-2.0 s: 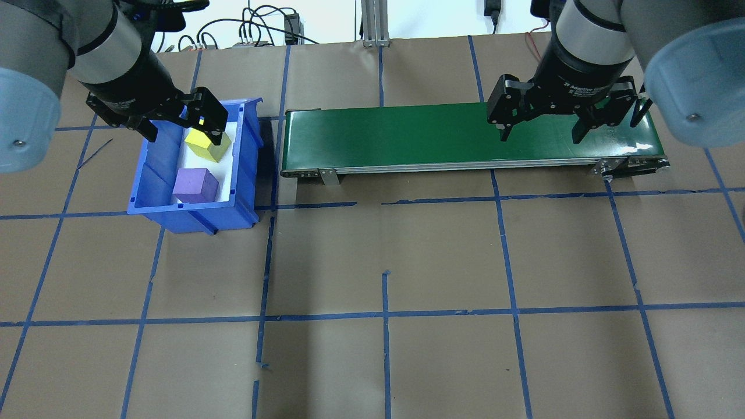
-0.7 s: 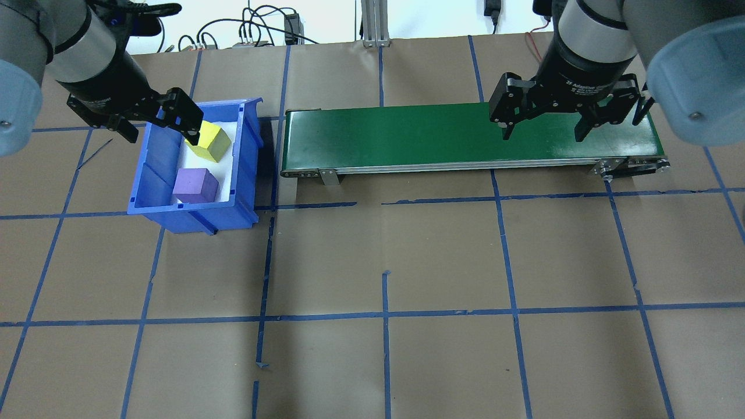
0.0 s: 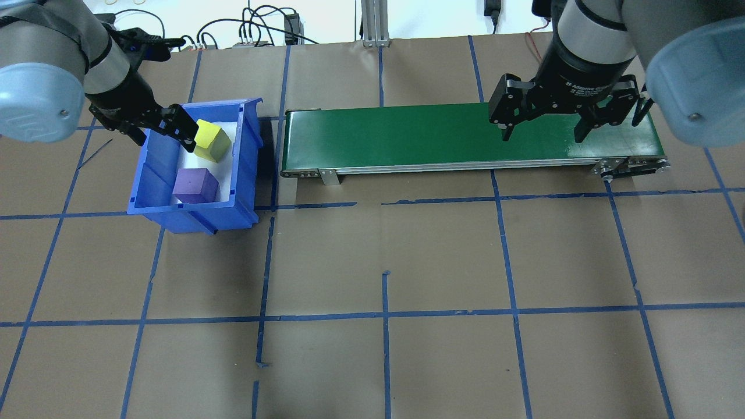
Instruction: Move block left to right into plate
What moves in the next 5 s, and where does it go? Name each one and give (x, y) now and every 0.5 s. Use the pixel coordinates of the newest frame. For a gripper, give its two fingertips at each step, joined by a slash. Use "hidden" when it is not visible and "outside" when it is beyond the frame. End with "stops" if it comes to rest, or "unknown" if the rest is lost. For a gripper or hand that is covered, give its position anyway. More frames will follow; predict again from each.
purple block: (196, 186) (196, 186) (196, 186) (194, 182) (187, 156) (192, 97) (260, 109) (302, 126) (324, 132) (342, 134) (357, 134)
left gripper: (140, 143)/(191, 150) (158, 161)/(205, 167) (166, 175)/(210, 180) (171, 181)/(211, 187) (165, 152)/(197, 162) (174, 96)/(202, 105) (241, 107)/(269, 117) (283, 124)/(312, 131) (269, 116)/(304, 124) (217, 108)/(256, 117) (182, 117)/(220, 127)

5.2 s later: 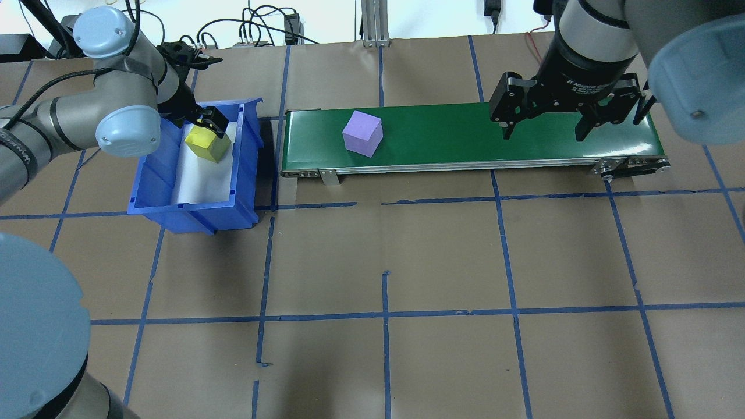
purple block: (362, 134) (373, 133) (392, 133) (406, 132) (418, 131) (436, 130) (450, 130) (465, 129) (478, 129) (493, 128) (508, 127)
yellow block: (208, 141) (208, 141) (208, 139) (195, 106) (205, 71) (284, 112) (300, 128) (306, 130) (322, 133) (336, 132) (350, 132)
left gripper: (184, 126)/(222, 136) (188, 133)/(227, 143) (189, 129)/(222, 141) (178, 96)/(208, 106) (189, 63)/(219, 72) (268, 101)/(297, 111) (284, 117)/(313, 127) (279, 115)/(314, 126) (237, 114)/(281, 128) (160, 127)/(216, 143) (136, 139)/(195, 154)
right gripper: (506, 139)/(580, 141) (506, 139)/(580, 141) (506, 139)/(580, 141) (506, 139)/(580, 141) (506, 139)/(580, 141) (506, 139)/(580, 141) (506, 139)/(580, 141) (506, 139)/(580, 141) (506, 139)/(580, 141) (506, 139)/(580, 142) (523, 123)/(596, 128)

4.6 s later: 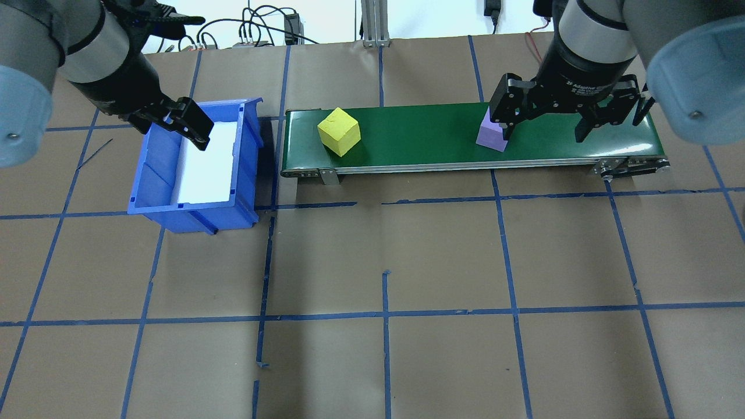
purple block: (496, 128) (512, 127) (527, 126) (543, 126) (558, 126) (568, 126) (581, 123) (705, 142) hidden hidden hidden
yellow block: (339, 132) (353, 132) (368, 131) (384, 130) (398, 129) (408, 129) (421, 128) (442, 128) (458, 127) (472, 126) (489, 126)
left gripper: (144, 132)/(203, 148) (133, 141)/(193, 156) (129, 144)/(189, 159) stops
right gripper: (506, 140)/(580, 142) (528, 118)/(601, 124) (531, 105)/(593, 113) (533, 99)/(586, 107) (544, 109)/(591, 119) (548, 120)/(591, 131) (563, 121)/(602, 130) (697, 142)/(711, 148) outside outside outside

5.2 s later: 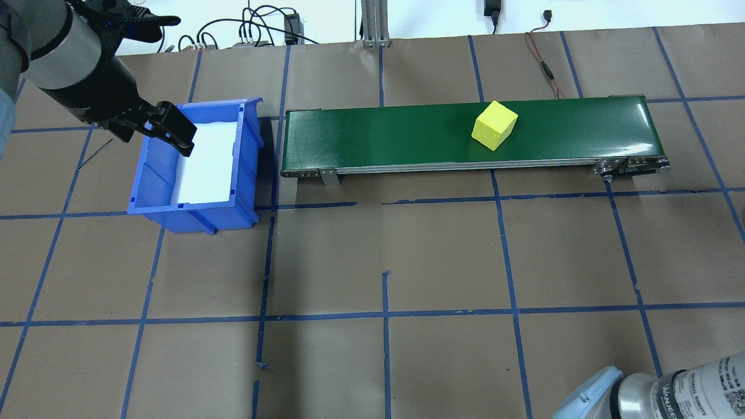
yellow block: (495, 126) (510, 125) (525, 125) (536, 123) (555, 122) (564, 122) (579, 119) (580, 113) (610, 113) (688, 142) (743, 165)
right gripper: outside outside (671, 118)/(720, 122) (619, 108)/(668, 118) (584, 102)/(629, 124) (571, 102)/(614, 128) (558, 98)/(598, 122) (559, 102)/(599, 120) (591, 107)/(632, 117) (676, 138)/(700, 143) (737, 162)/(744, 166)

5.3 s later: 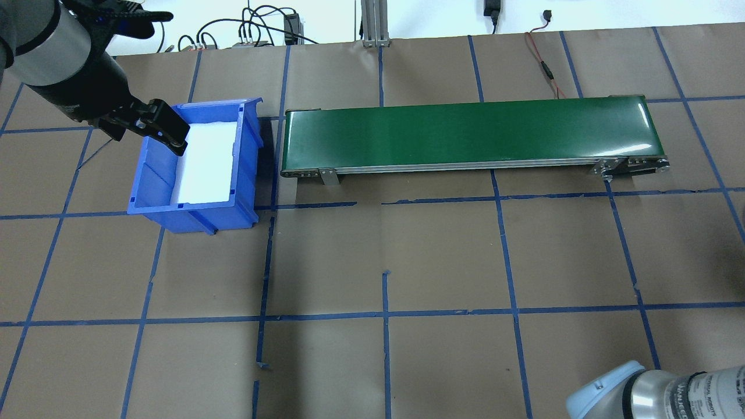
left gripper: (118, 139)/(180, 154) (102, 139)/(165, 150) (102, 140)/(165, 152) (107, 143)/(170, 153) (106, 144)/(170, 155) (106, 144)/(170, 157) (106, 144)/(170, 157) (105, 143)/(169, 155) (105, 143)/(170, 155) (109, 147)/(176, 153) (141, 158)/(210, 155)
right gripper: outside outside outside outside outside outside outside (688, 127)/(723, 115) (551, 129)/(619, 123) (498, 134)/(570, 132) (498, 141)/(570, 140)

